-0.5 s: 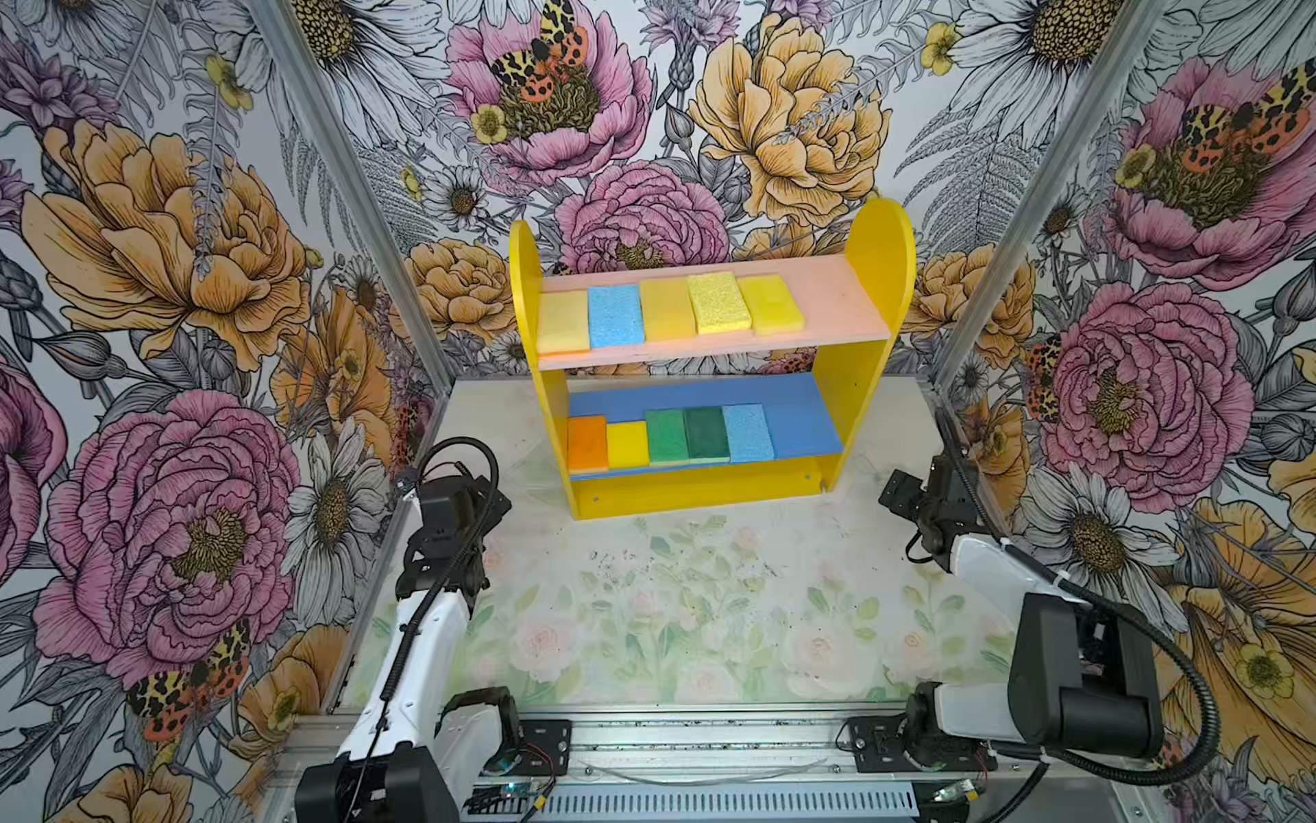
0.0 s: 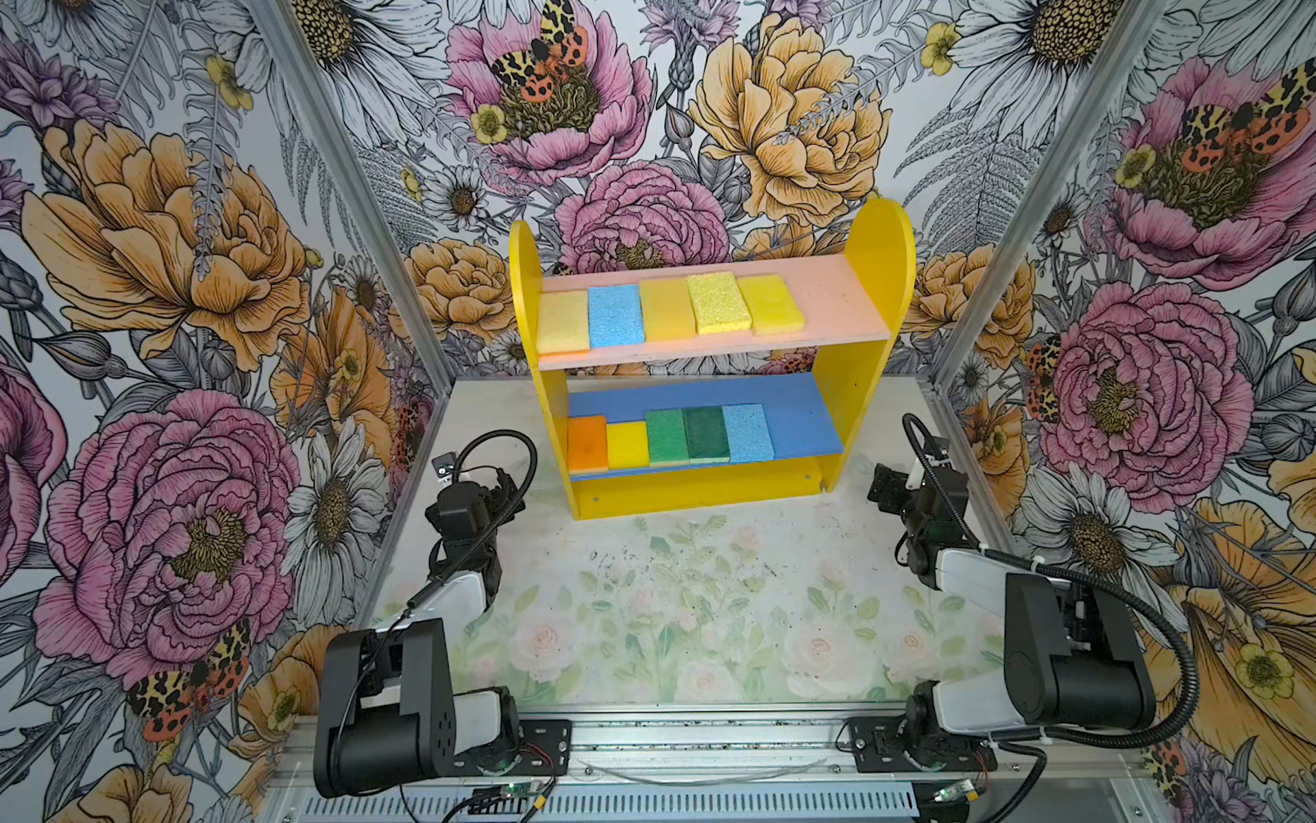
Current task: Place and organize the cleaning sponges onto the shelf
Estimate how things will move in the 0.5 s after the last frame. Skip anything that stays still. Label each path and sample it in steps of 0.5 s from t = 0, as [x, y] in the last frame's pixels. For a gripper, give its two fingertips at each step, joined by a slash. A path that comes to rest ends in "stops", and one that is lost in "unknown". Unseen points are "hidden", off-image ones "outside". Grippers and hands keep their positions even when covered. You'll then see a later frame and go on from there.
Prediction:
robot's left gripper: [453, 495]/[504, 474] [497, 480]/[548, 474]

